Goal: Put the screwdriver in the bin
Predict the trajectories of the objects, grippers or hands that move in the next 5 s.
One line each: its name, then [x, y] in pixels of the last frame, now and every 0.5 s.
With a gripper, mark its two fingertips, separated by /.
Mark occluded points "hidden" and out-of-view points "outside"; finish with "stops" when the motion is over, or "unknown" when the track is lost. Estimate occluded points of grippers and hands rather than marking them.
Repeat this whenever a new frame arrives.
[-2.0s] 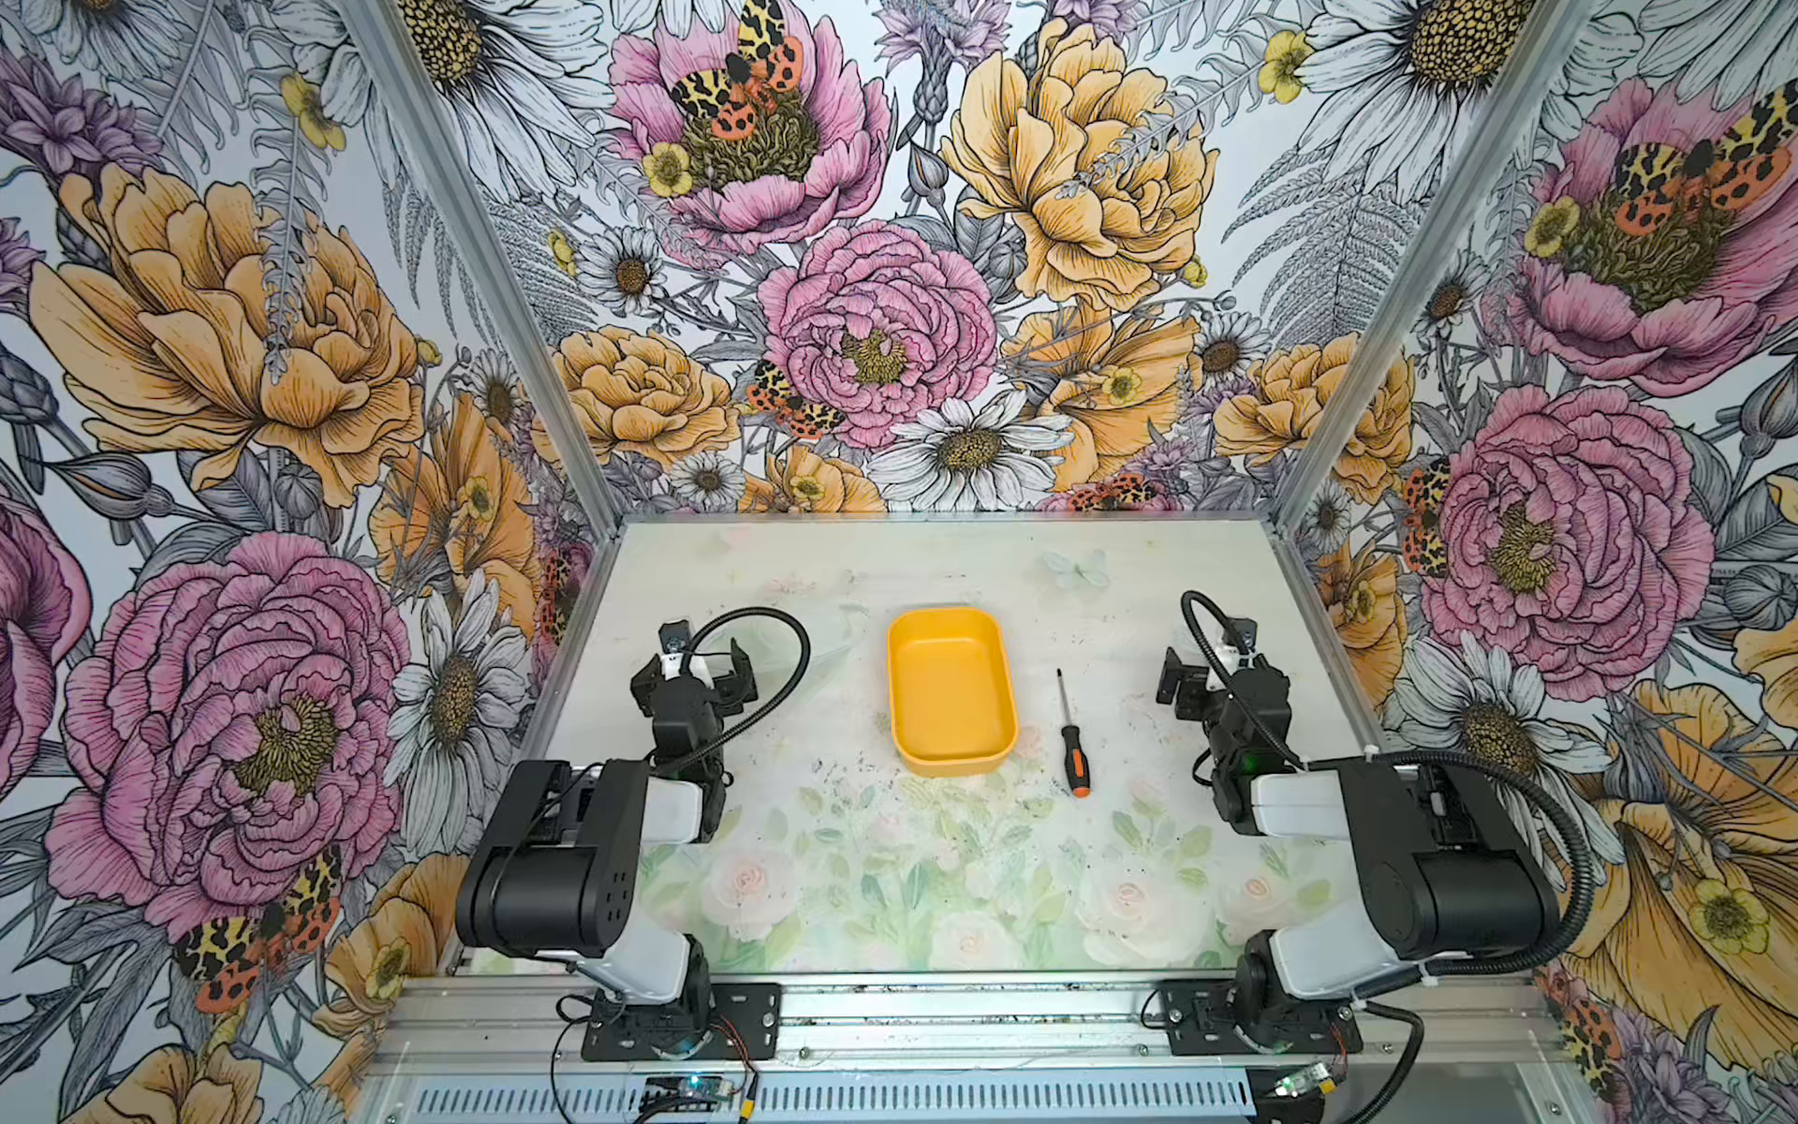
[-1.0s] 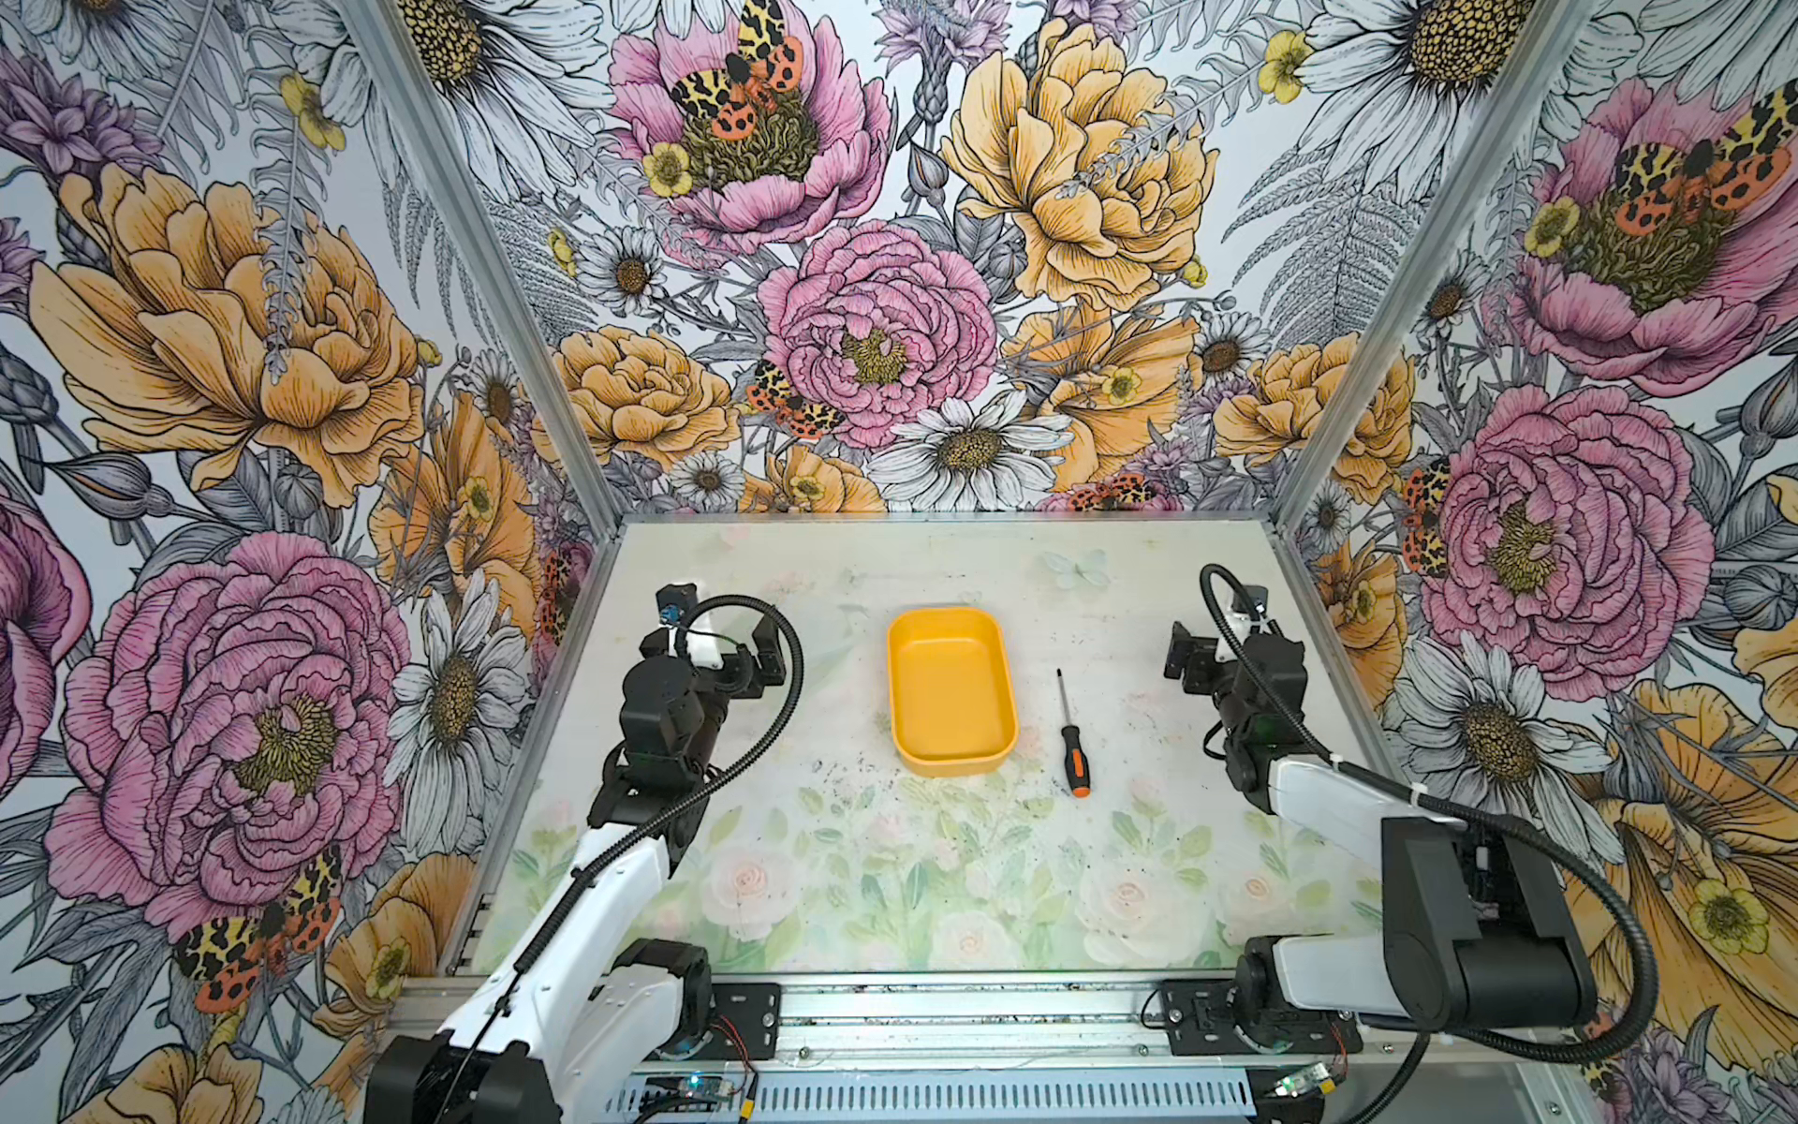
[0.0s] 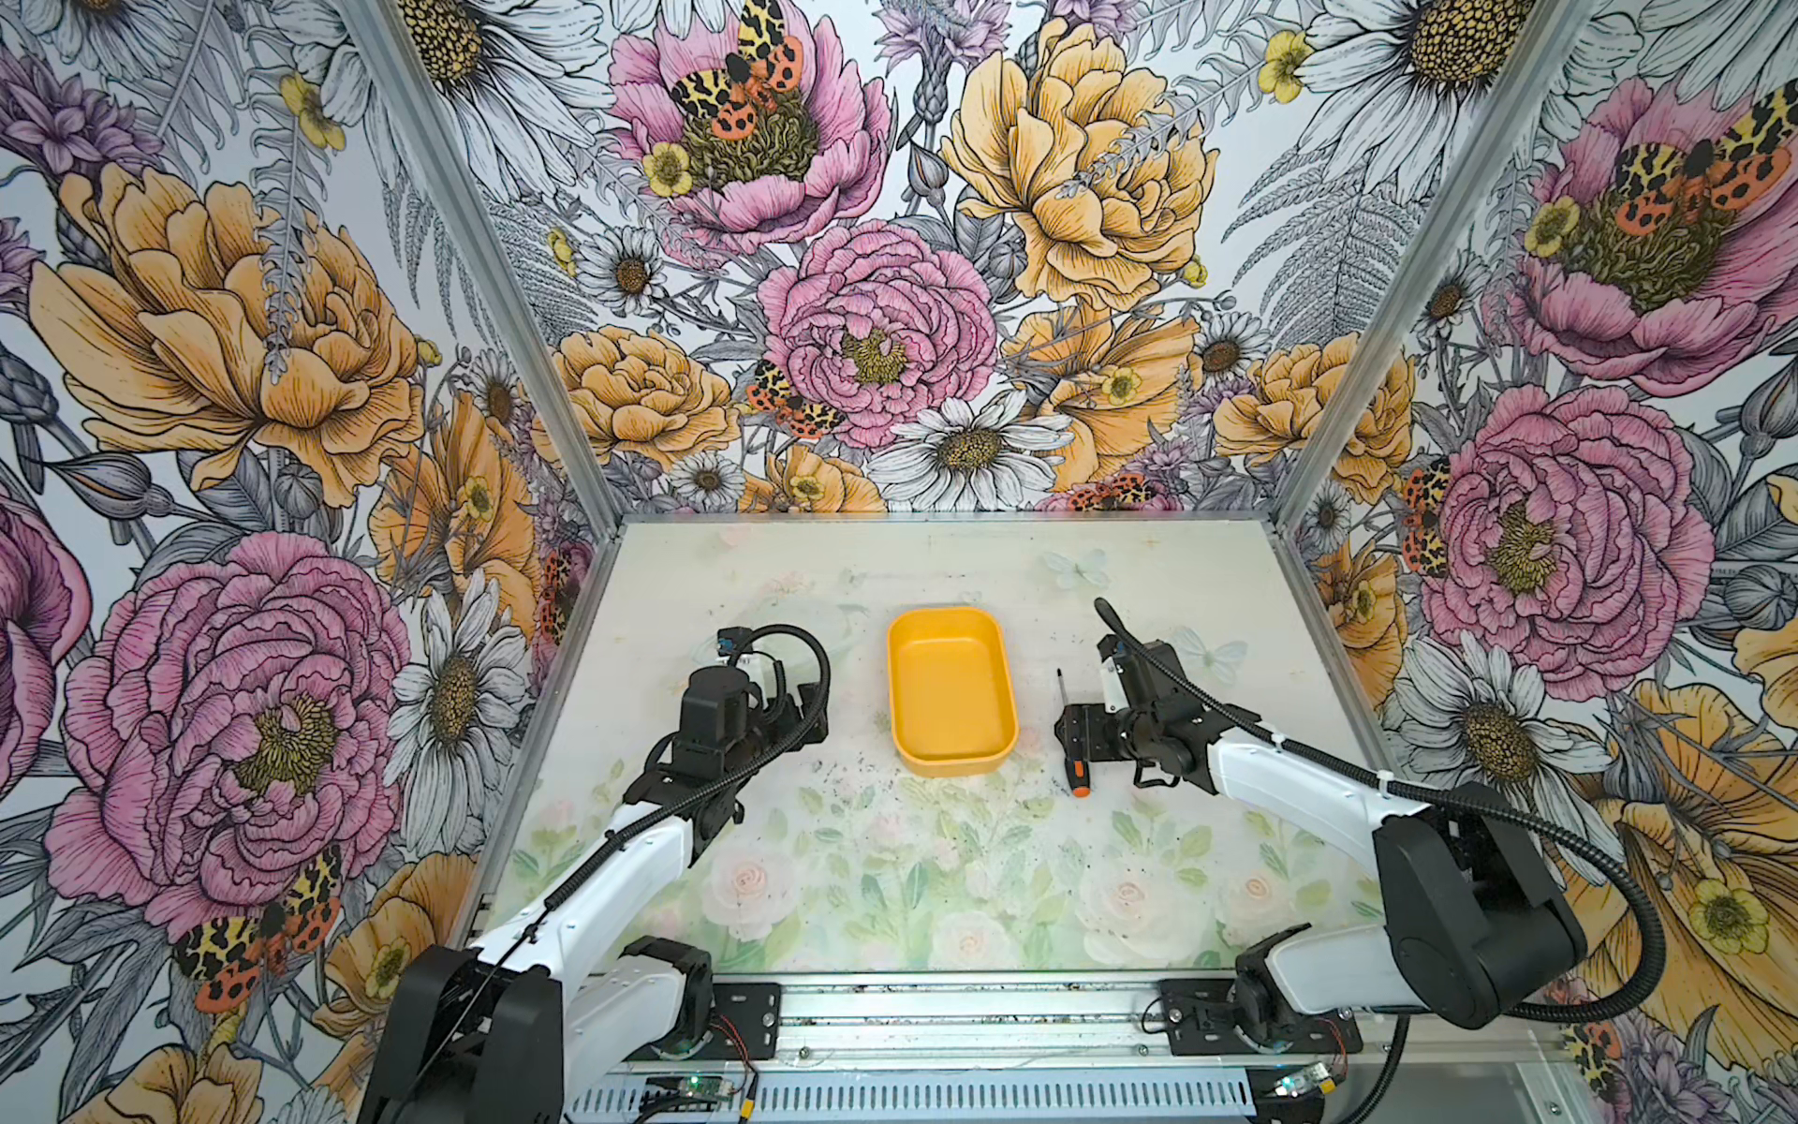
black and orange screwdriver: [1073, 742] [1073, 742] [1073, 742] [1070, 740] [1076, 702] [1029, 584] [960, 655] [953, 678] [952, 685] [955, 696] [955, 702]
right gripper: [1056, 736]/[1096, 714] [1052, 746]/[1092, 729] [1060, 754]/[1086, 741] [1063, 757]/[1080, 746] [1067, 718]/[1084, 707] [1015, 596]/[1037, 585] [949, 675]/[968, 663] [944, 698]/[961, 687] [944, 705]/[961, 694] [944, 718]/[963, 707] [944, 725]/[964, 713]

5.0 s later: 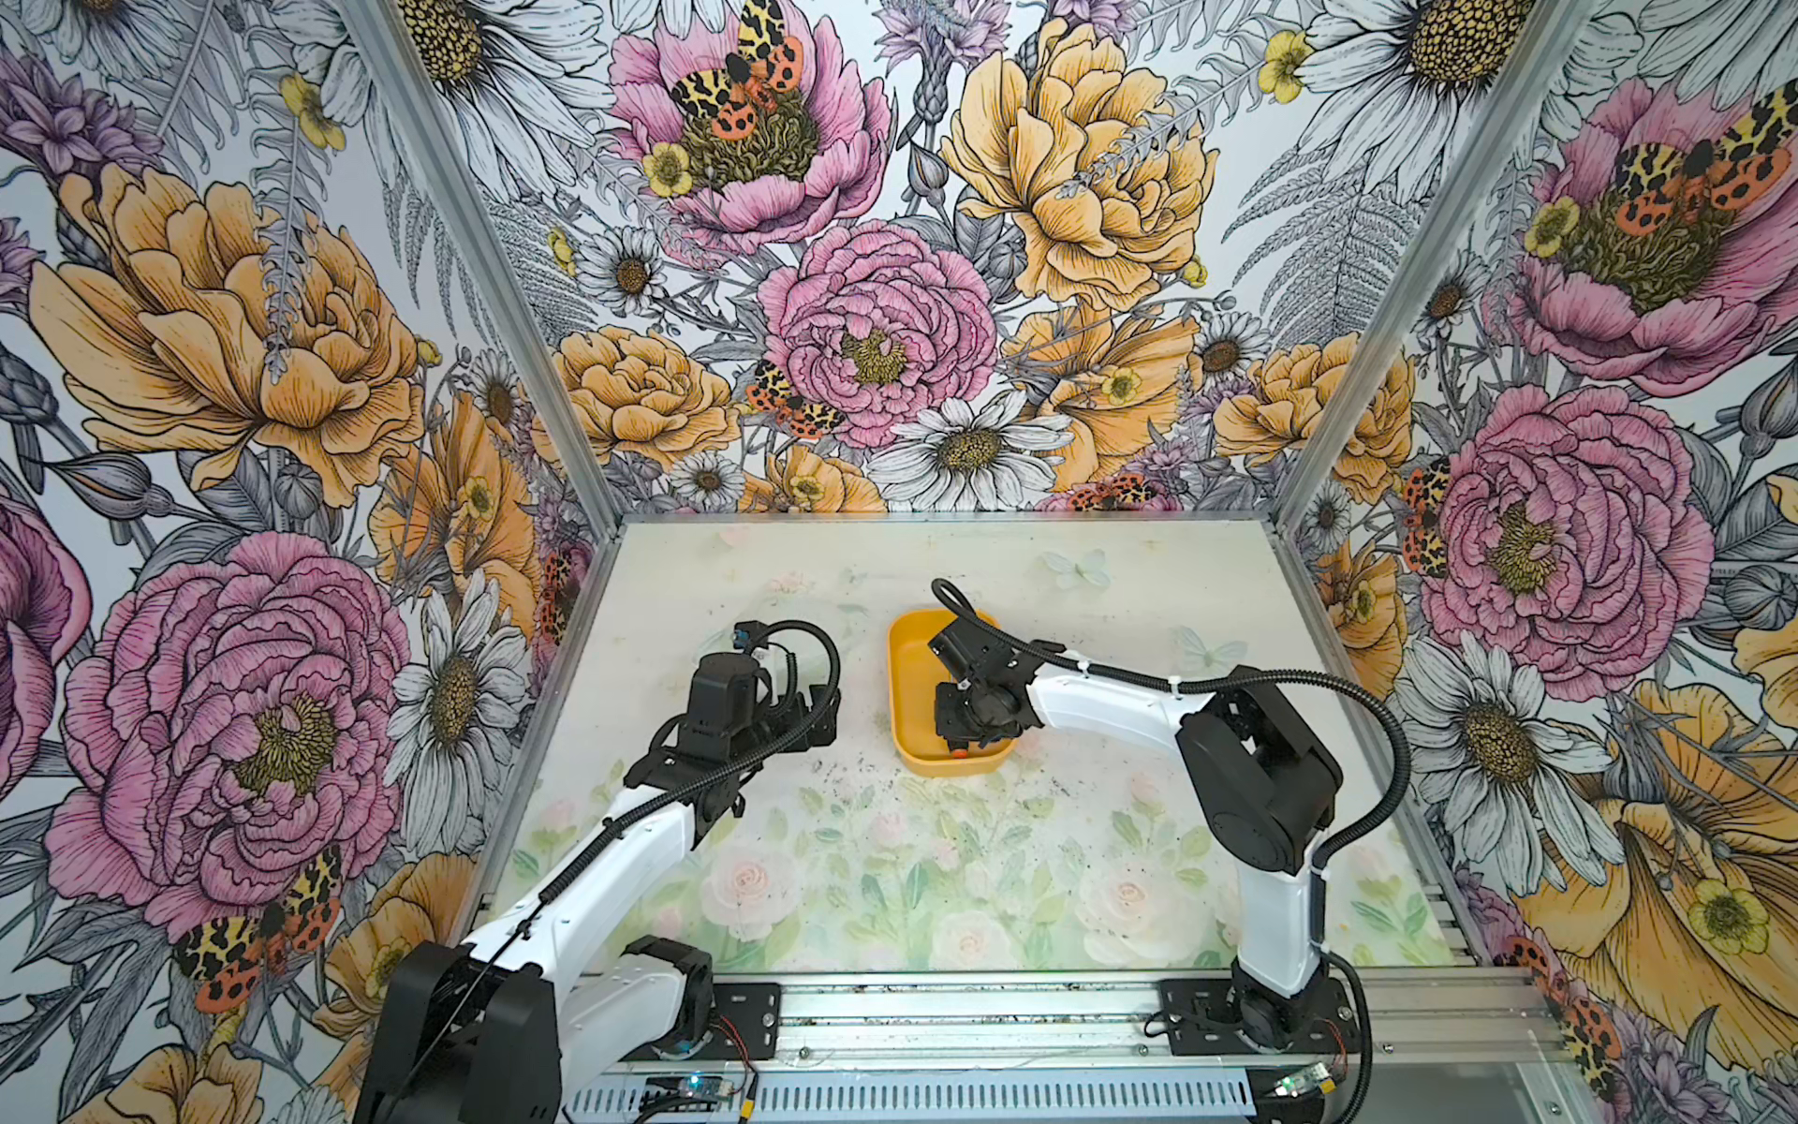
left gripper: [792, 686]/[837, 697] [792, 686]/[837, 697] [792, 686]/[837, 697] [773, 674]/[823, 680] [725, 629]/[795, 627] [685, 629]/[761, 625] [666, 632]/[745, 625] [664, 637]/[742, 629] [668, 645]/[747, 636] stops
right gripper: [944, 725]/[964, 714] [941, 731]/[964, 717] [933, 733]/[972, 714] [944, 683]/[983, 663] [1115, 643]/[1166, 629] [1153, 652]/[1216, 648] [1171, 652]/[1236, 654] stops

